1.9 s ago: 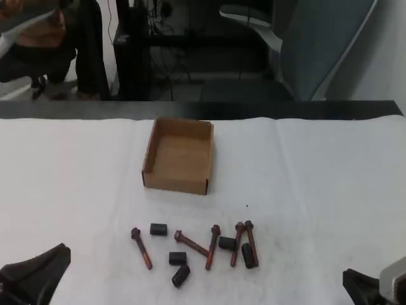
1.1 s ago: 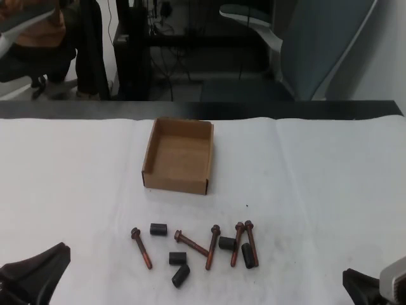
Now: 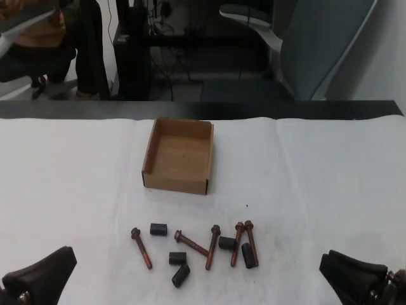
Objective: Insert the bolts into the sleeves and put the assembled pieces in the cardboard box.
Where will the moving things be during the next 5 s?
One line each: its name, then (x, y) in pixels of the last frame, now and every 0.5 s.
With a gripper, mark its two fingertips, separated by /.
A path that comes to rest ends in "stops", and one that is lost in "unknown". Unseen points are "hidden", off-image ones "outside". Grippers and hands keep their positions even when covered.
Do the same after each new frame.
rusty bolt: (141, 248) (141, 248) (141, 248) (141, 248) (141, 248) (141, 248) (141, 248) (142, 249) (143, 250) (168, 129) (204, 57)
black sleeve: (248, 255) (248, 255) (248, 255) (248, 255) (248, 255) (248, 255) (248, 255) (249, 255) (250, 255) (234, 148) (210, 116)
left gripper: (65, 247)/(72, 248) (60, 236)/(71, 239) (58, 188)/(85, 194) (117, 189)/(135, 213) (130, 210)/(150, 227) (124, 203)/(148, 216) (130, 226)/(156, 231) (133, 233)/(151, 235) (136, 240)/(146, 239) (158, 109)/(169, 113) (193, 30)/(208, 36)
right gripper: (322, 258)/(331, 251) (310, 269)/(321, 255) (286, 222)/(301, 202) (251, 242)/(272, 240) (237, 257)/(257, 251) (242, 259)/(257, 255) (242, 259)/(256, 255) (243, 259)/(257, 255) (243, 259)/(257, 254) (230, 156)/(240, 144) (206, 128)/(215, 111)

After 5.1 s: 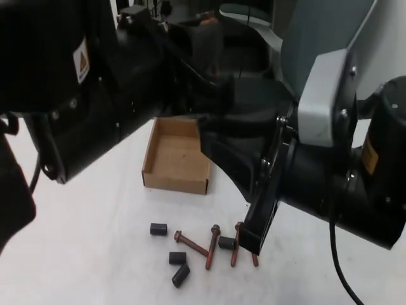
rusty bolt: (211, 46) (205, 35) (212, 56) (222, 85) (232, 114) (212, 116) (198, 125) (192, 144) (185, 163) (184, 167) (184, 167)
black sleeve: (206, 114) hidden hidden hidden (231, 103) hidden hidden hidden hidden hidden (183, 165)
black sleeve: (159, 229) (159, 229) (159, 229) (159, 229) (159, 229) (159, 229) (159, 229) (159, 229) (159, 229) (160, 229) (172, 196)
left gripper: (200, 19)/(216, 25) (193, 4)/(209, 10) (189, 11)/(216, 21) (185, 23)/(226, 39) (181, 35)/(236, 57) (167, 155)/(194, 181) (159, 226)/(167, 252) (159, 223)/(164, 246) (159, 220)/(161, 240) (161, 222)/(162, 237) (172, 189)/(175, 204)
right gripper: (200, 127)/(209, 109) (208, 109)/(217, 90) (214, 105)/(224, 87) (221, 106)/(230, 88) (227, 107)/(237, 89) (205, 112)/(216, 100) (200, 115)/(216, 106) (220, 118)/(246, 104) (240, 120)/(276, 102) (253, 220)/(280, 210) (246, 232)/(260, 226)

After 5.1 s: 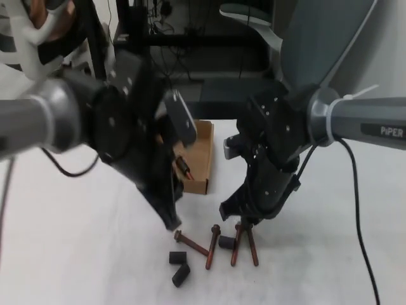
rusty bolt: (252, 243) (257, 239) (240, 184) (192, 127) (173, 146) (179, 141) (179, 138) (172, 144) (155, 157) (125, 135) (146, 137)
black sleeve: (175, 187) (176, 144) (181, 167) (181, 187) (179, 180) (179, 179) (177, 174) (174, 165) (155, 149) (126, 123) (147, 126)
left gripper: (175, 181)/(178, 196) (171, 136)/(180, 155) (176, 160)/(188, 176) (175, 183)/(190, 193) (173, 176)/(188, 186) (173, 175)/(188, 185) (171, 170)/(186, 179) (167, 161)/(182, 171) (148, 146)/(163, 154) (119, 119)/(134, 124) (141, 123)/(154, 127)
right gripper: (244, 229)/(255, 224) (250, 231)/(260, 227) (233, 170)/(244, 164) (183, 101)/(196, 90) (163, 112)/(178, 101) (167, 107)/(184, 96) (168, 105)/(185, 94) (162, 111)/(178, 100) (169, 137)/(185, 122) (216, 168)/(234, 143) (221, 199)/(234, 177)

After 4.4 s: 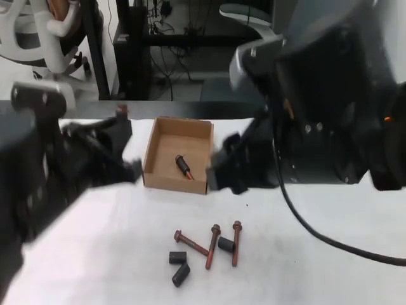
rusty bolt: (184, 167) (184, 167) (184, 167) (184, 167) (177, 172) (176, 173) (176, 173) (176, 173) (176, 173) (176, 173) hidden
rusty bolt: (121, 135) (141, 137) (162, 139) (183, 140) (192, 158) (194, 163) (194, 163) (194, 163) (194, 163) (194, 163) hidden
rusty bolt: (236, 243) hidden hidden hidden (245, 245) (245, 245) (245, 245) (245, 245) (242, 245) (236, 190) (211, 176)
black sleeve: (183, 165) (183, 165) (183, 166) (183, 166) (175, 170) (173, 172) (173, 172) (173, 172) (173, 172) (173, 172) hidden
black sleeve: (121, 123) (143, 126) (165, 129) (187, 132) (194, 153) hidden hidden (195, 159) (195, 159) (195, 158) hidden
black sleeve: (226, 245) hidden hidden hidden hidden hidden hidden (329, 203) (324, 198) (320, 224) (294, 263)
left gripper: (114, 119)/(129, 124) (136, 122)/(150, 126) (158, 125)/(171, 129) (180, 128)/(192, 132) (163, 122)/(190, 124) (187, 172)/(226, 196) (218, 227)/(265, 273) (222, 218)/(265, 251) (236, 231)/(251, 240) (230, 161)/(244, 169) (200, 129)/(217, 143)
right gripper: (214, 162)/(233, 137) (220, 193)/(234, 170) (226, 223)/(235, 203) (232, 254)/(236, 236) (233, 215)/(241, 200) (283, 212)/(290, 198) (334, 219)/(341, 205) (324, 214)/(335, 201) (317, 208)/(330, 196) (313, 238)/(326, 224) (288, 279)/(299, 262)

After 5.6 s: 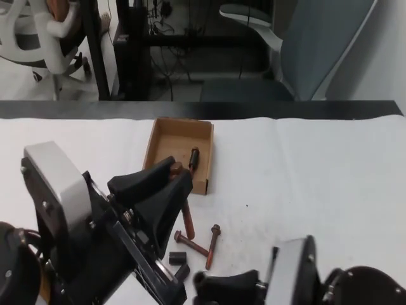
rusty bolt: (193, 163) (193, 163) (193, 163) (193, 163) (193, 163) (193, 163) (193, 163) (196, 163) (199, 163) (202, 164) (204, 164)
rusty bolt: (183, 200) (184, 201) (184, 203) (186, 214) (191, 226) (209, 207) (213, 151) (206, 130) (201, 140) (196, 150) (194, 154)
black sleeve: (194, 158) (194, 158) (194, 158) (194, 158) (194, 158) (194, 158) (194, 158) (196, 159) (199, 161) (202, 163) (204, 163)
black sleeve: (201, 282) (189, 268) (191, 260) (192, 257) hidden (219, 184) (212, 143) (204, 124) (198, 137) (191, 150) (189, 155)
left gripper: (173, 159)/(190, 173) (173, 159)/(191, 174) (175, 160)/(191, 176) (178, 172)/(194, 187) (184, 185)/(199, 201) (165, 184)/(197, 216) (158, 231)/(181, 255) (164, 266)/(176, 278) (166, 267)/(183, 280) (167, 268)/(191, 282) (171, 266)/(196, 269)
right gripper: (195, 299)/(207, 278) (183, 282)/(195, 265) (184, 271)/(197, 256) (186, 268)/(199, 252) (187, 255)/(200, 237) (202, 214)/(214, 198) (206, 149)/(217, 137) (204, 114)/(217, 106) (206, 104)/(223, 100) (208, 93)/(229, 95) (212, 92)/(234, 97)

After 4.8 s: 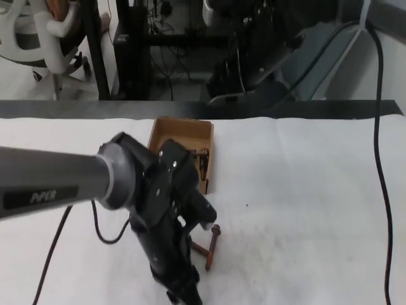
rusty bolt: (213, 247) (213, 247) (213, 247) (213, 247) (213, 247) (215, 248) (210, 189) (206, 159) (201, 180) (193, 185) (192, 190)
black sleeve: hidden hidden hidden (168, 222) (147, 202) (139, 217) (151, 225) (172, 229) (190, 231) (191, 230) (188, 227)
left gripper: (170, 264)/(195, 279) (171, 270)/(197, 254) (174, 274)/(190, 274) (164, 222)/(175, 237) (141, 196)/(156, 212) (133, 212)/(149, 227) (145, 220)/(160, 234) (166, 224)/(181, 238) (184, 226)/(200, 239) (185, 225)/(200, 238) (182, 223)/(197, 236)
right gripper: (210, 91)/(232, 96) (216, 93)/(238, 100) (216, 94)/(238, 101) (223, 202)/(243, 195) (218, 225)/(235, 220) (214, 234)/(225, 231) (207, 170)/(218, 164) (201, 133)/(214, 121) (194, 152)/(209, 138) (189, 158)/(203, 144) (188, 163)/(203, 149)

